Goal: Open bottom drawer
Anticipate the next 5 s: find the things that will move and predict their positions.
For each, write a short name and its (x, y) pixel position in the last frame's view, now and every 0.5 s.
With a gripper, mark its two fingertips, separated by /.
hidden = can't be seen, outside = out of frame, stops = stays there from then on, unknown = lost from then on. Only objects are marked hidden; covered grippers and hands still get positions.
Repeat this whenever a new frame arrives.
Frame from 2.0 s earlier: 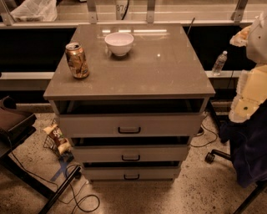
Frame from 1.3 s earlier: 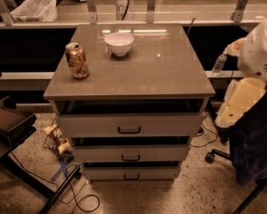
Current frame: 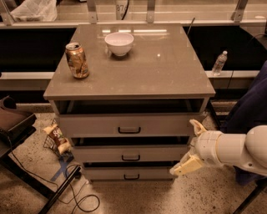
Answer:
robot gripper: (191, 121)/(171, 172) (189, 122)/(169, 173) (182, 129)/(164, 178) (183, 143)/(164, 188) (186, 156)/(168, 196) (188, 163)/(169, 200) (186, 165)/(168, 202) (174, 164)/(159, 201) (161, 164)/(150, 200) (158, 164)/(147, 199) (159, 163)/(148, 197)

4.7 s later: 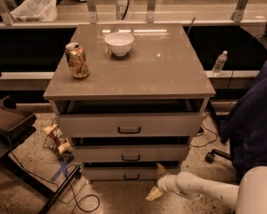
robot gripper: (158, 164)/(147, 199) (159, 163)/(148, 196) (161, 162)/(150, 194) (163, 162)/(152, 192) (163, 164)/(155, 188) (163, 166)/(157, 182) (162, 167)/(158, 179) (162, 167)/(158, 178) (162, 167)/(158, 179) (162, 167)/(158, 179) (161, 169)/(158, 180)

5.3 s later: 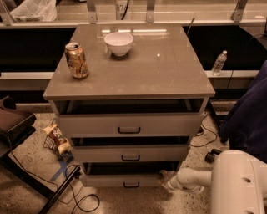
gray drawer with black handle: (131, 176) (131, 176) (131, 176) (131, 176) (131, 176) (131, 177) (131, 181) (131, 183) (131, 184) stops
robot gripper: (161, 171)/(158, 181) (161, 171)/(158, 183) (161, 172)/(156, 190) (165, 165)/(156, 199) (164, 168)/(156, 196) (164, 173)/(160, 192) (164, 183)/(161, 193) (164, 185)/(162, 195) (164, 187)/(162, 197) (165, 190)/(163, 199) (165, 192)/(163, 201)

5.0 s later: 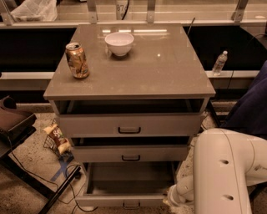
office chair draped with navy jacket: (249, 136) (249, 136) (249, 136) (249, 136) (249, 136) (249, 136) (249, 136) (248, 132) (248, 128) (247, 125) (245, 124)
robot gripper: (165, 192)/(163, 201) (167, 199)/(166, 208) (168, 202)/(166, 212) (167, 202)/(166, 212) (169, 199)/(166, 212) (171, 194)/(167, 212) (173, 189)/(168, 212) (170, 188)/(166, 207) (166, 188)/(165, 201) (167, 188)/(166, 197) (173, 189)/(172, 196)

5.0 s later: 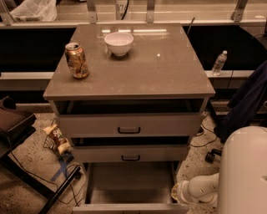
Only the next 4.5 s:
office chair draped with navy jacket: (245, 124) (247, 127) (247, 127) (247, 129) (248, 132) (250, 136) (253, 140) (253, 139) (250, 135) (248, 132)
robot gripper: (173, 189)/(172, 196) (169, 189)/(167, 195) (163, 188)/(161, 194) (159, 188)/(157, 194) (159, 191)/(156, 197) (159, 197)/(157, 203) (160, 200)/(158, 206) (161, 206)/(159, 212) (161, 205)/(159, 212) (161, 204)/(159, 212)

